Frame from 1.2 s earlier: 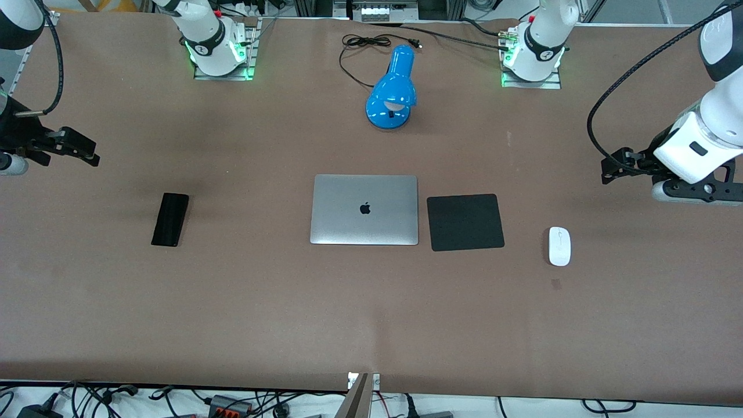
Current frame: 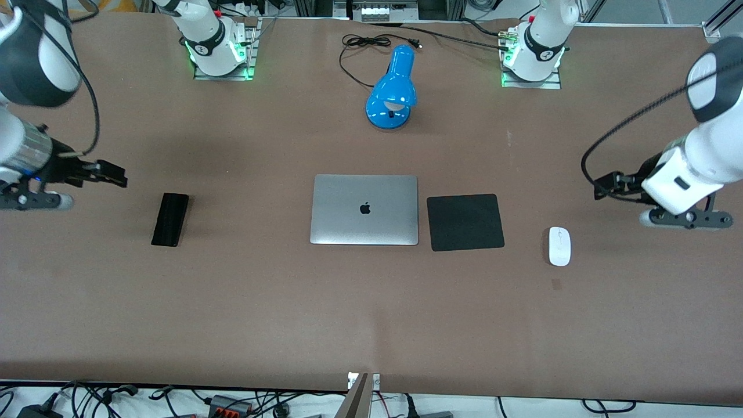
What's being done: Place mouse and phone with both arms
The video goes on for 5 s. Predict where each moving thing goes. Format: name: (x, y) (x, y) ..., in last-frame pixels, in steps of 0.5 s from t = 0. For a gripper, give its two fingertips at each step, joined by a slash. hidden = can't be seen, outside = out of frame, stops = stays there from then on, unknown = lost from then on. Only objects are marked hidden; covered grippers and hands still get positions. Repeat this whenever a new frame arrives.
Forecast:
black phone: (171, 219) (171, 219) (171, 219) (171, 219) (171, 220) (176, 224) (221, 224) (265, 220) (287, 216) stops
white mouse: (560, 246) (560, 246) (560, 246) (560, 246) (560, 246) (560, 246) (553, 246) hidden hidden hidden (469, 228)
robot's left gripper: (597, 196)/(640, 198) (584, 245)/(620, 246) (559, 254)/(591, 257) (551, 248)/(582, 252) (546, 243)/(576, 248) (546, 243)/(574, 249) (547, 245)/(567, 249) (498, 233)/(519, 237) (456, 223)/(476, 226) (457, 225)/(481, 227) (482, 239)/(515, 238)
robot's right gripper: (83, 183)/(123, 183) (122, 211)/(156, 212) (147, 215)/(176, 217) (157, 217)/(185, 221) (159, 217)/(184, 220) (161, 220)/(183, 222) (207, 227)/(231, 226) (263, 218)/(287, 218) (272, 215)/(295, 215) (270, 215)/(299, 216) (225, 218)/(260, 221)

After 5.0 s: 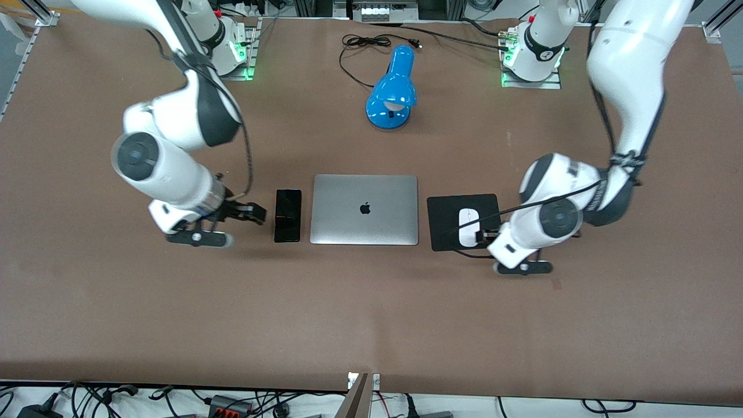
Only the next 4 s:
robot's left gripper: (482, 239)/(515, 238) (565, 218)/(609, 212) (593, 209)/(639, 201) (583, 201)/(627, 194) (600, 185)/(645, 179) stops
robot's right gripper: (225, 218)/(260, 221) (146, 213)/(184, 216) (61, 204)/(102, 206) (30, 193)/(75, 194) (39, 179)/(85, 180) (46, 167)/(91, 168) stops

